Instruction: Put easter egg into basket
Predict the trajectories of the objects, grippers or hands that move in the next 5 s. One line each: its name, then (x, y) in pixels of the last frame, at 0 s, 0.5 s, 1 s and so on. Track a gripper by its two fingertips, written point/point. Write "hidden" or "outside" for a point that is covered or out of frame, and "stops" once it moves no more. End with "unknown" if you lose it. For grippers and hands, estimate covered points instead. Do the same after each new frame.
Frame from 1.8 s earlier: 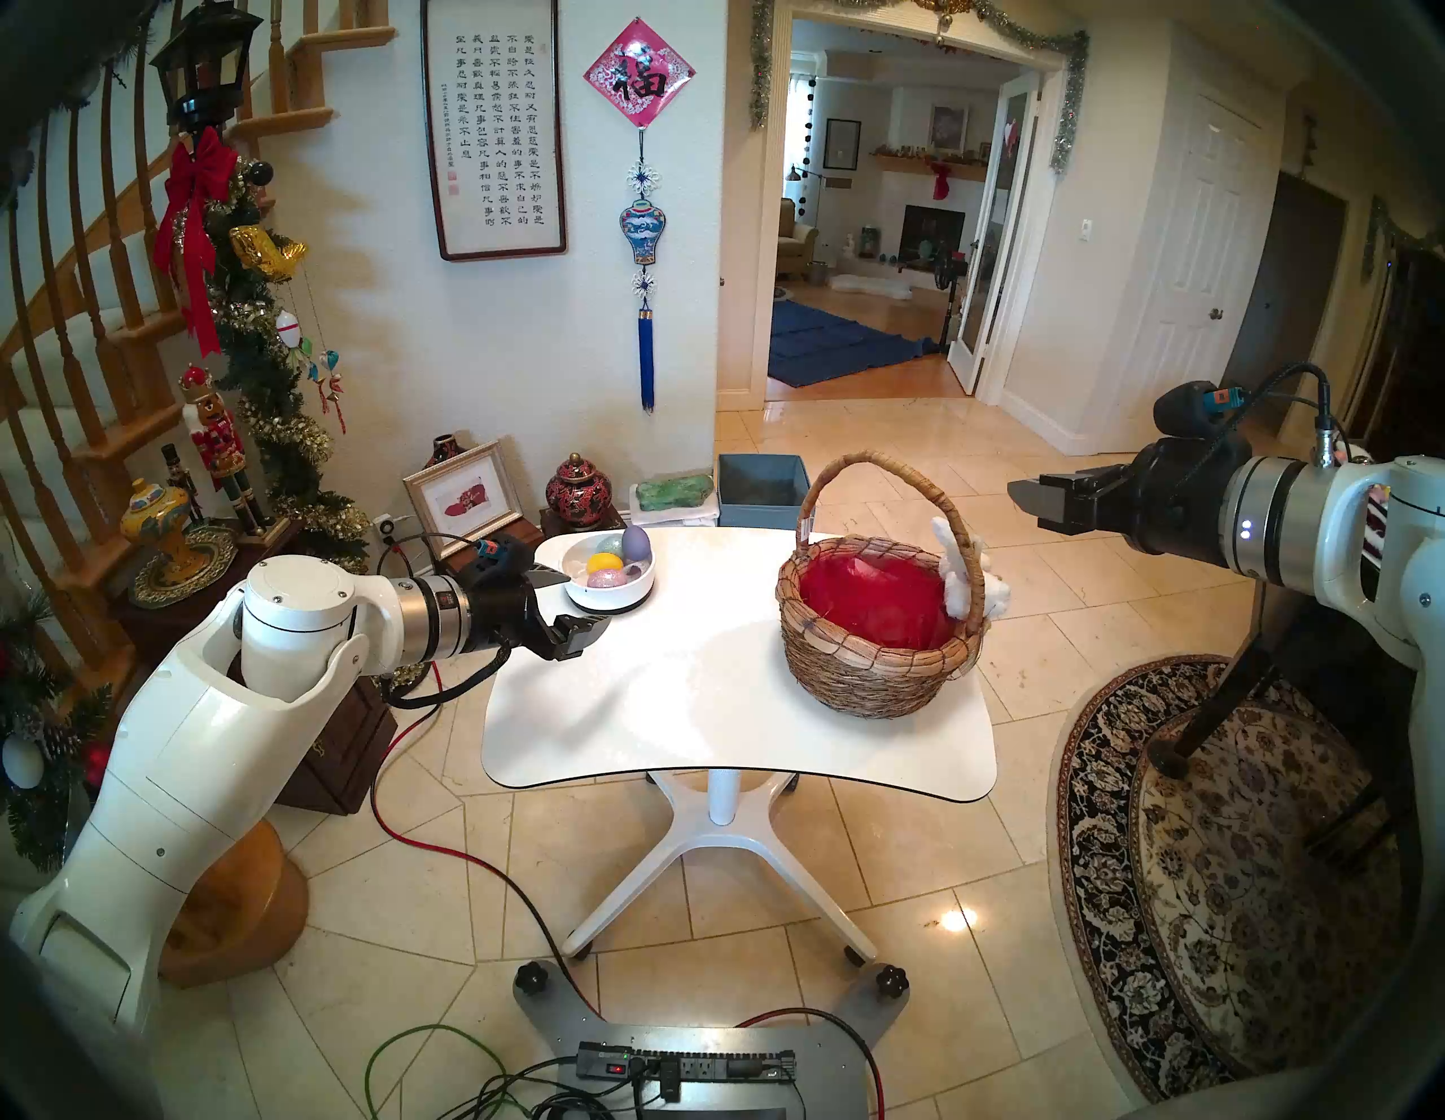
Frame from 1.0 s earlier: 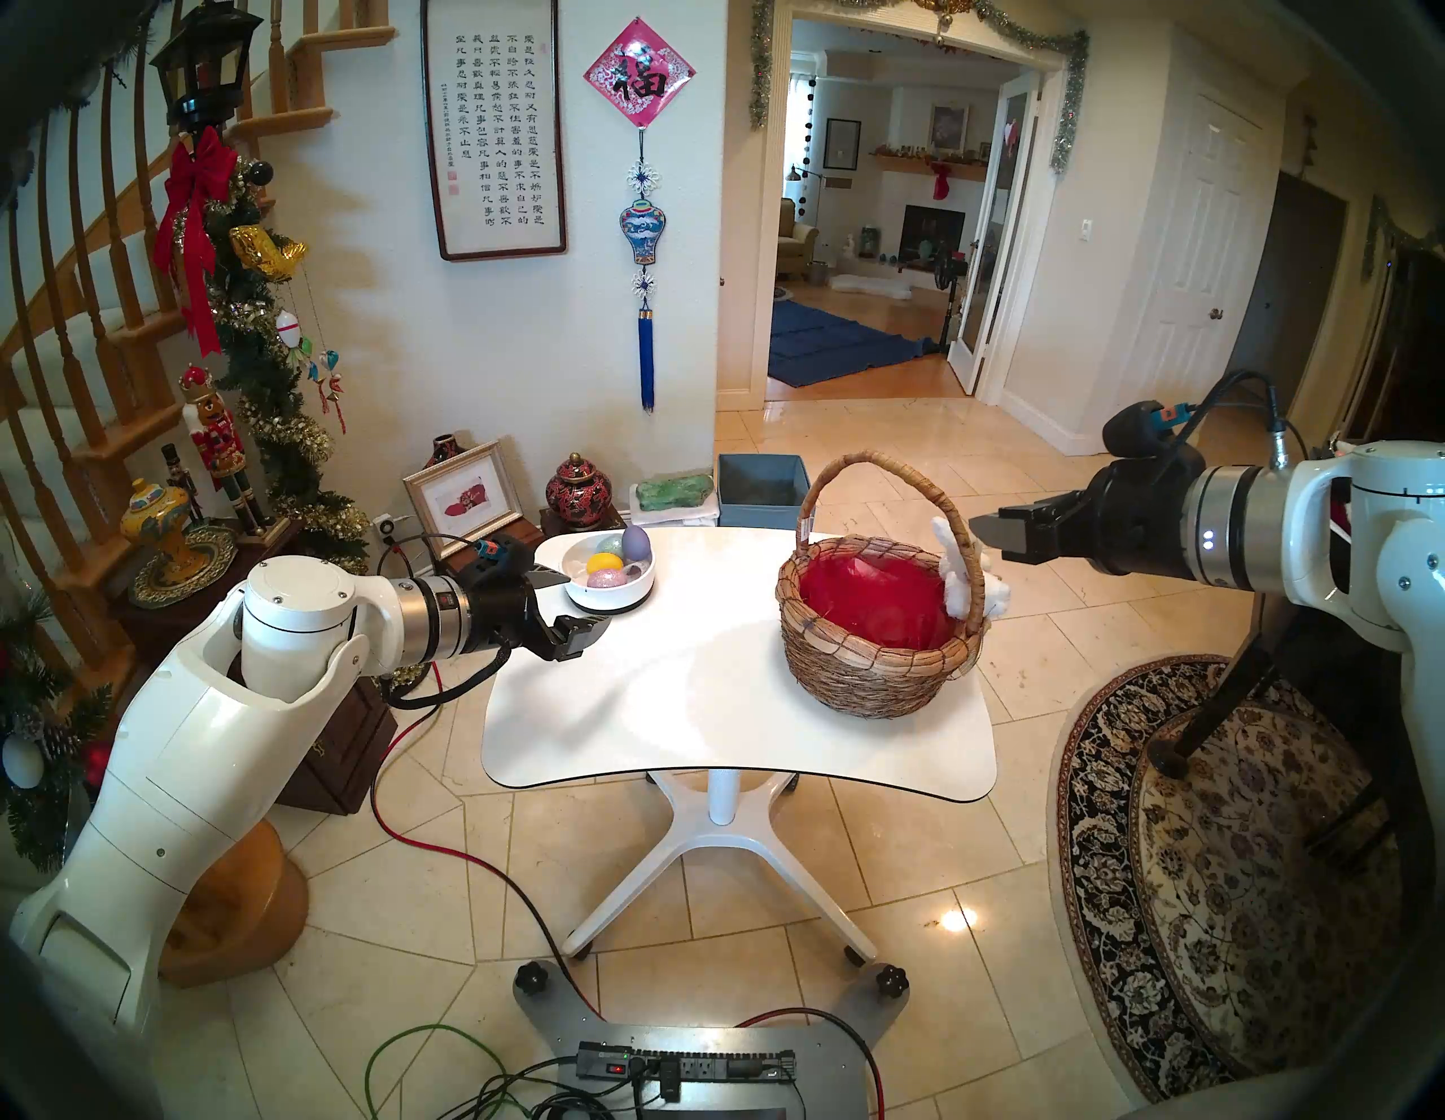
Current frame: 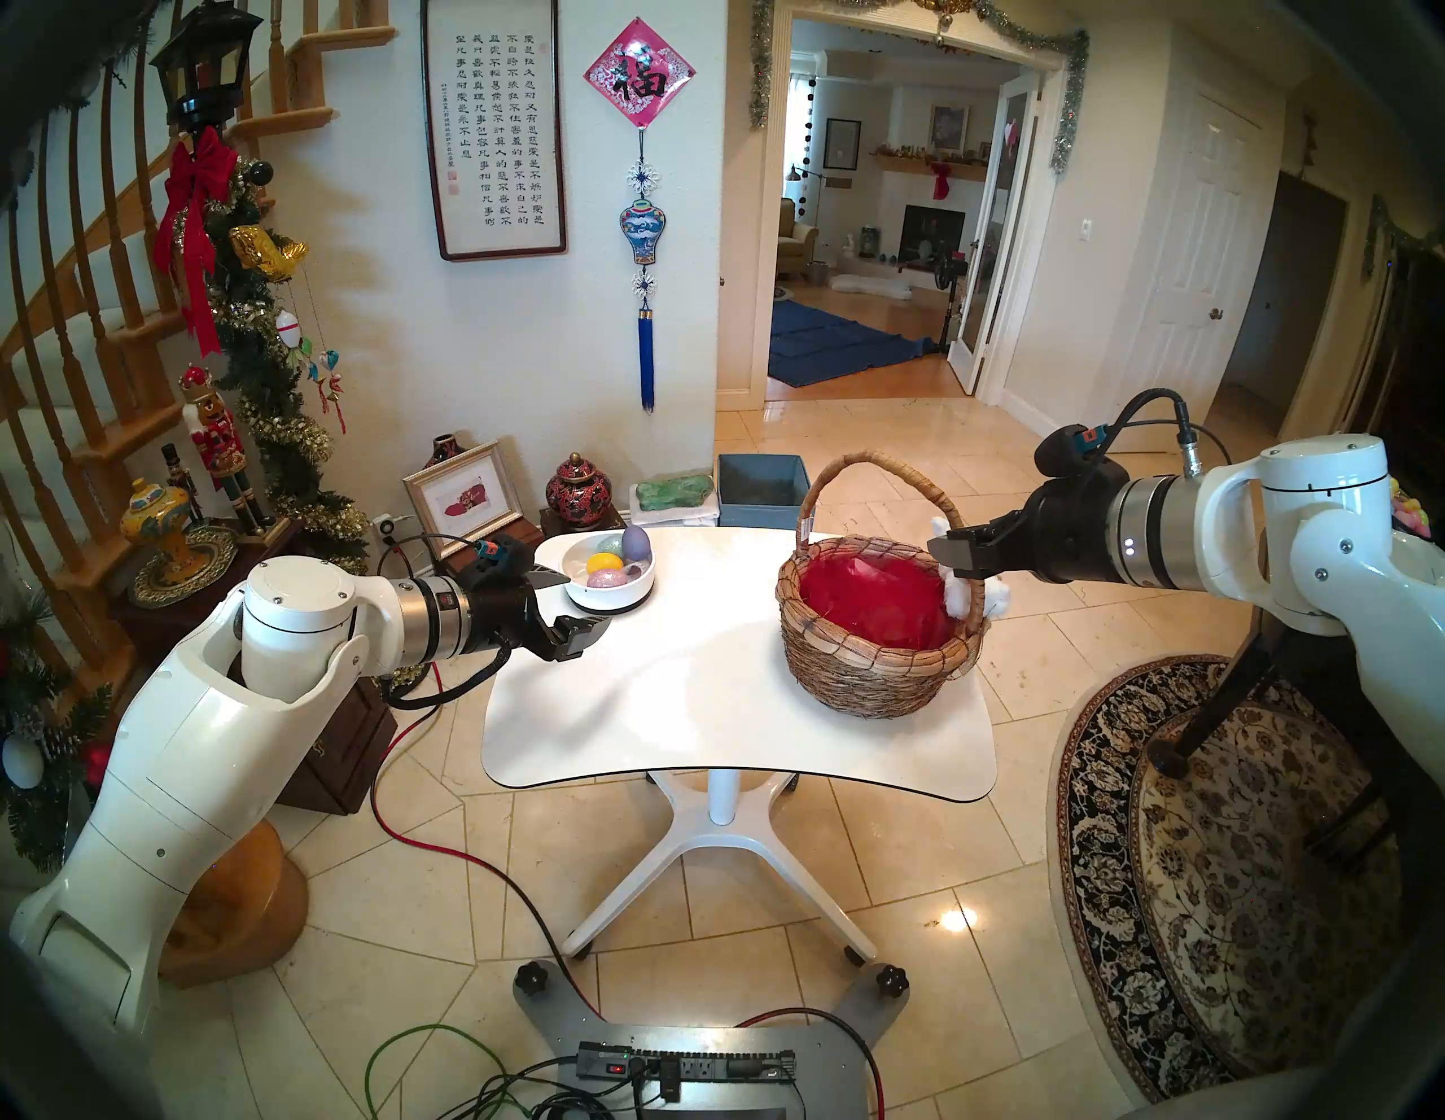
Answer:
wicker basket with red lining: (881, 610) (881, 610) (879, 610) (867, 602) (854, 592) (840, 583) (823, 570) (806, 554) (788, 534) (771, 514) (763, 511)
robot's right gripper: (1025, 520)/(964, 540) (1011, 524)/(950, 543) (978, 526)/(956, 532) (957, 522)/(955, 523) (927, 508)/(925, 509) (893, 484)/(891, 485) (868, 458)/(866, 459) (848, 434)/(846, 434) (832, 423)/(830, 423) (821, 397)/(819, 397) (805, 400)/(804, 400)

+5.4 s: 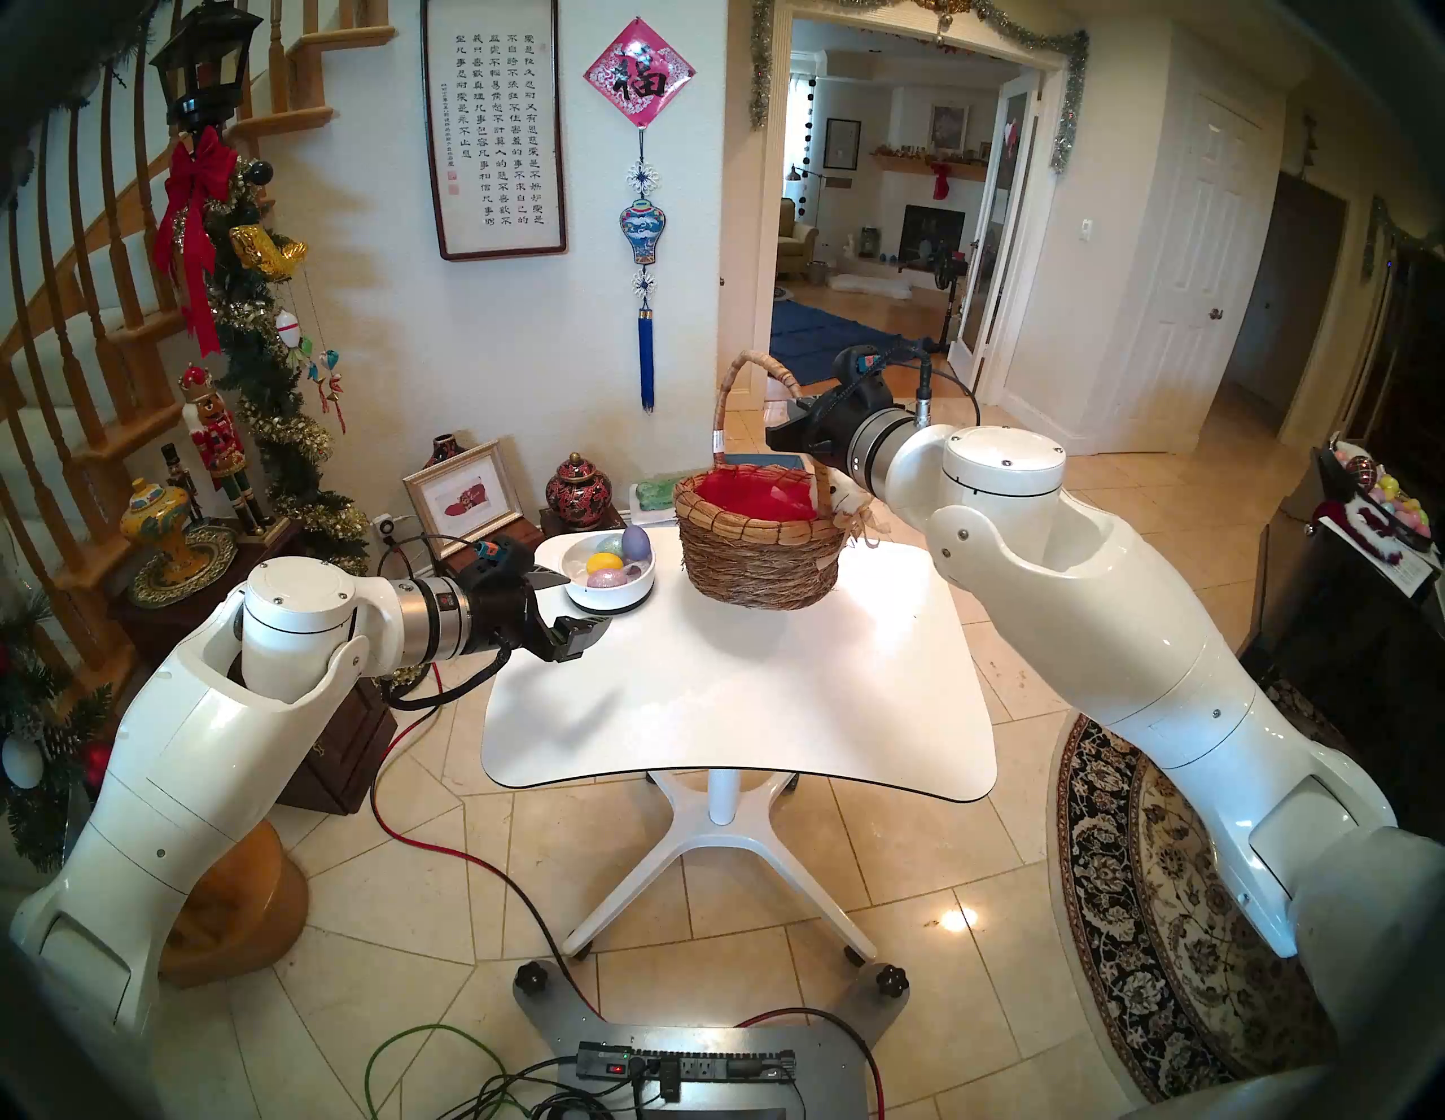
wicker basket with red lining: (763, 515) (759, 526) (755, 530) (750, 528) (747, 534) (745, 542) stops
robot's right gripper: (808, 403)/(807, 404) (800, 416)/(798, 416) (801, 426)/(799, 426) (794, 426)/(793, 426) (789, 431)/(787, 431) (789, 444)/(788, 444) (792, 460)/(790, 460) (791, 475)/(789, 475) (795, 487)/(790, 488) (824, 494)/(763, 510) (837, 512)/(776, 533)

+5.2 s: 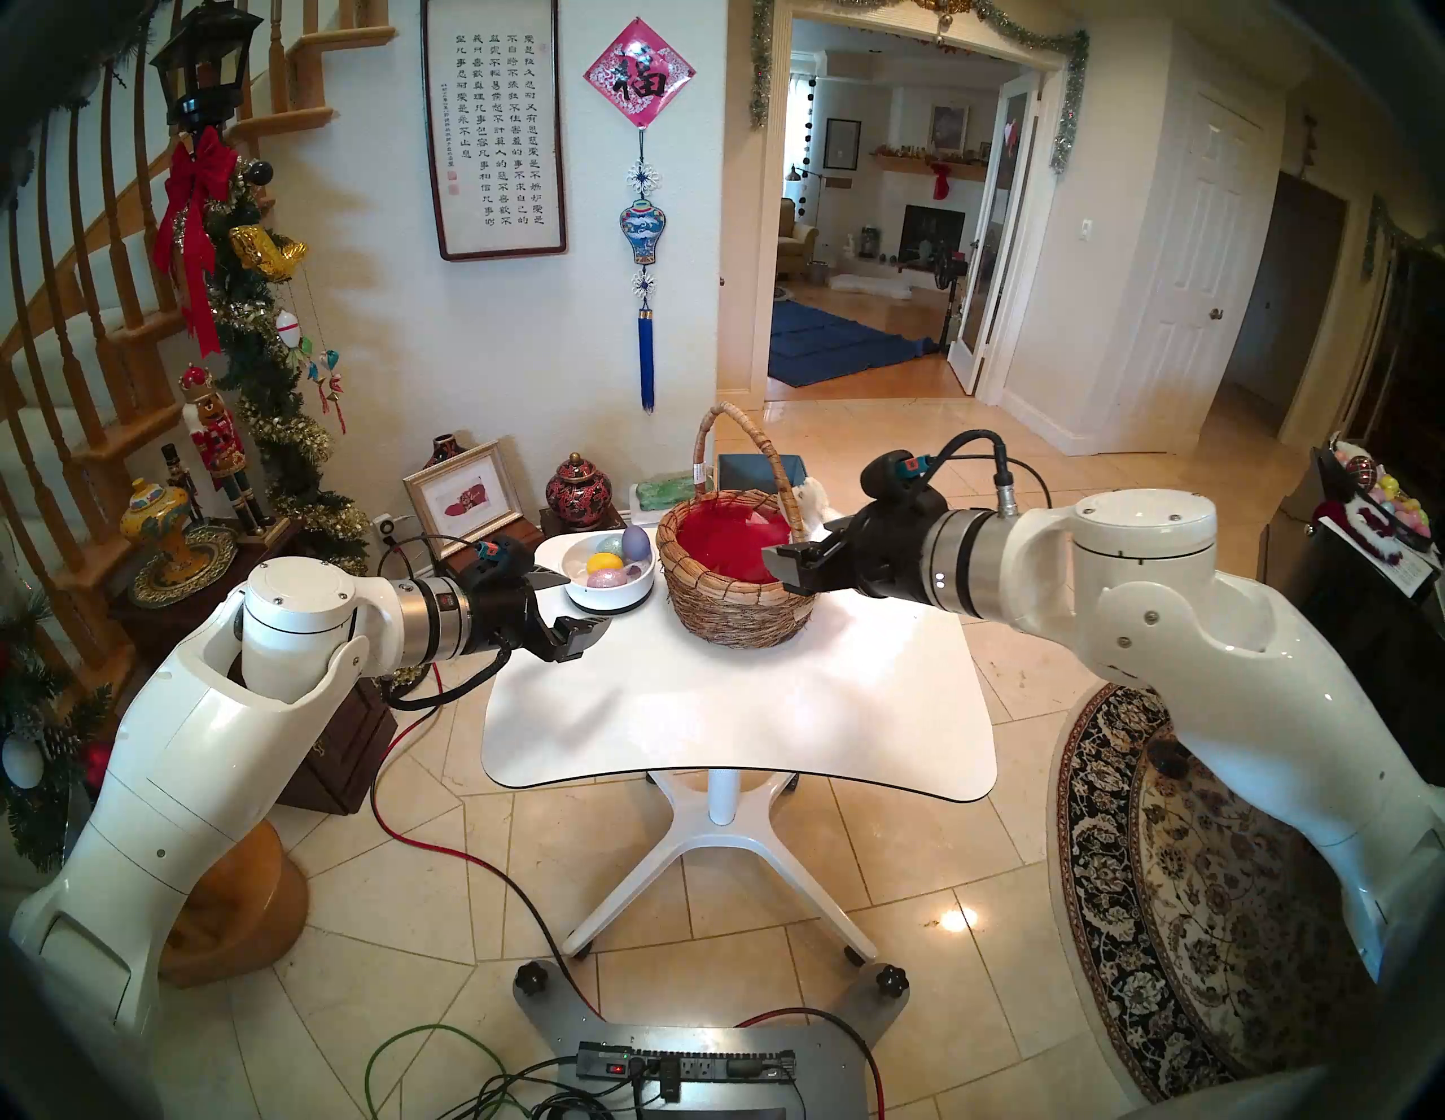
robot's left gripper: (544, 584)/(585, 625) (544, 584)/(585, 625) (544, 584)/(585, 625) (544, 584)/(585, 625) (544, 584)/(585, 625) (544, 584)/(585, 625) (544, 584)/(585, 625) (545, 584)/(585, 626) (545, 577)/(586, 614) (546, 546)/(589, 577) (564, 543)/(606, 571)
robot's right gripper: (849, 525)/(789, 549) (887, 549)/(828, 575) (902, 550)/(843, 577) (906, 566)/(849, 599) (915, 565)/(857, 594) stops

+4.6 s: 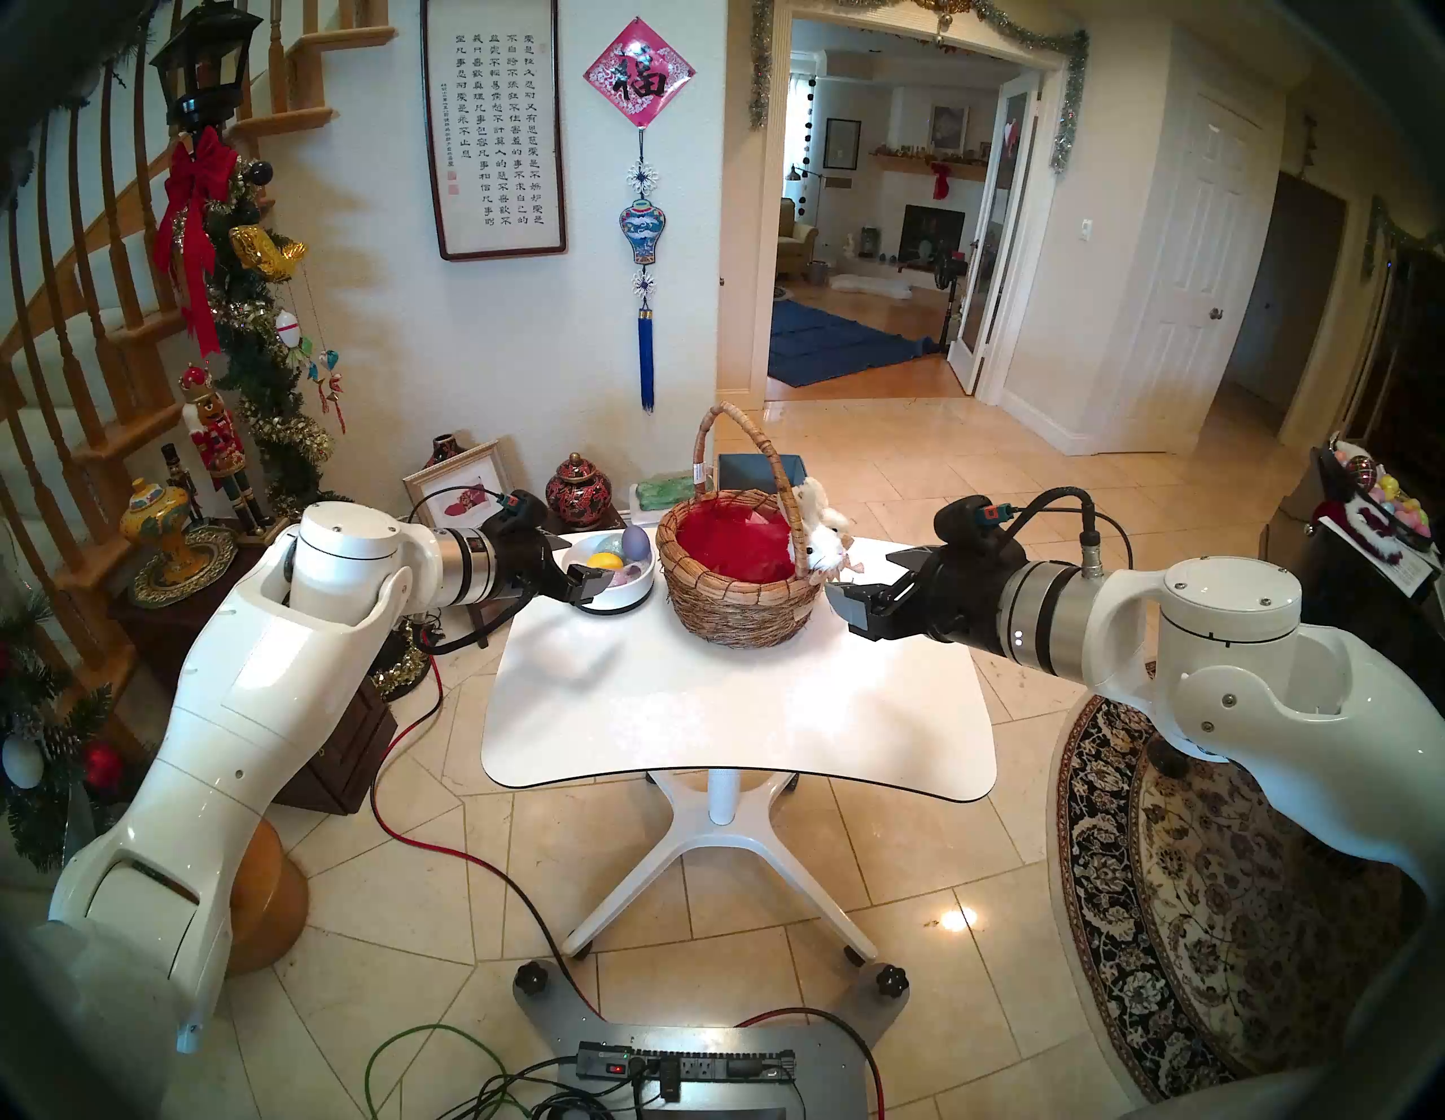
robot's left gripper: (549, 545)/(592, 575) (565, 539)/(608, 567) (571, 529)/(612, 550) (588, 528)/(628, 546) (594, 524)/(634, 541) (600, 519)/(639, 537) (606, 515)/(642, 532) (596, 520)/(634, 538) (598, 524)/(636, 542) (607, 523)/(635, 537) (605, 526)/(626, 536)

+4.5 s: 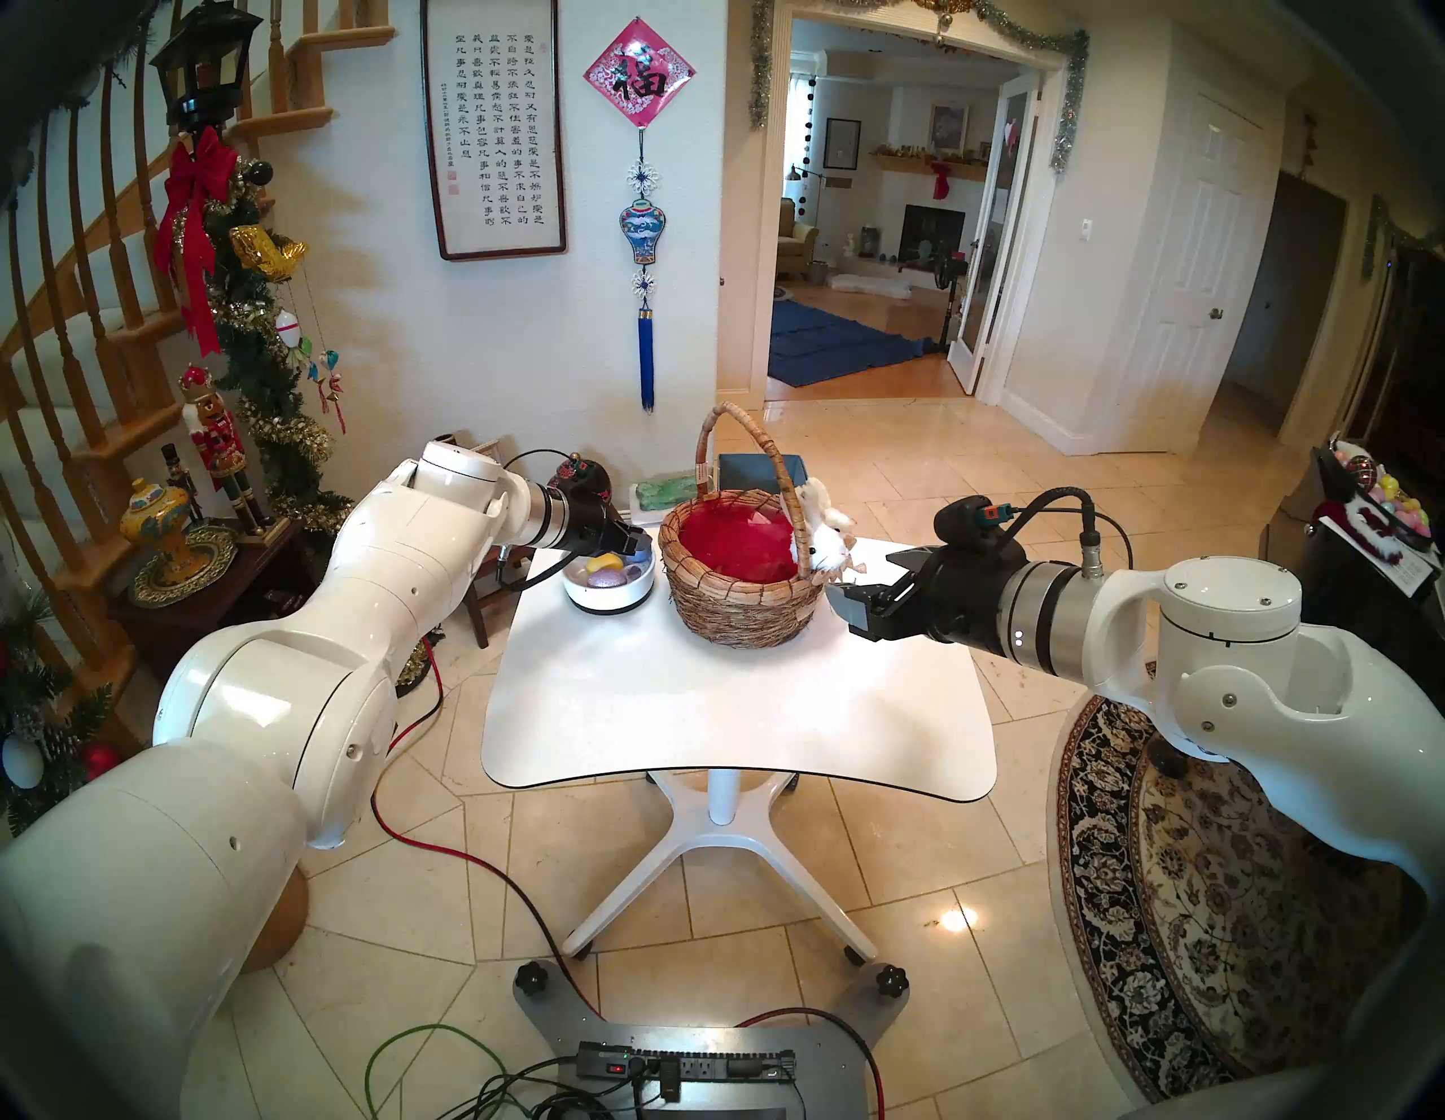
purple easter egg: (632, 544) (636, 527) (640, 509) (655, 479) (690, 496) (707, 537) (704, 548) stops
robot's left gripper: (607, 523)/(635, 537) (605, 526)/(626, 536) (610, 497)/(628, 505) (623, 461)/(641, 469) (661, 474)/(679, 484) (682, 500)/(701, 512) (675, 489)/(713, 515) (627, 493)/(667, 515) (585, 504)/(626, 527) (570, 514)/(610, 542) (560, 532)/(600, 560)

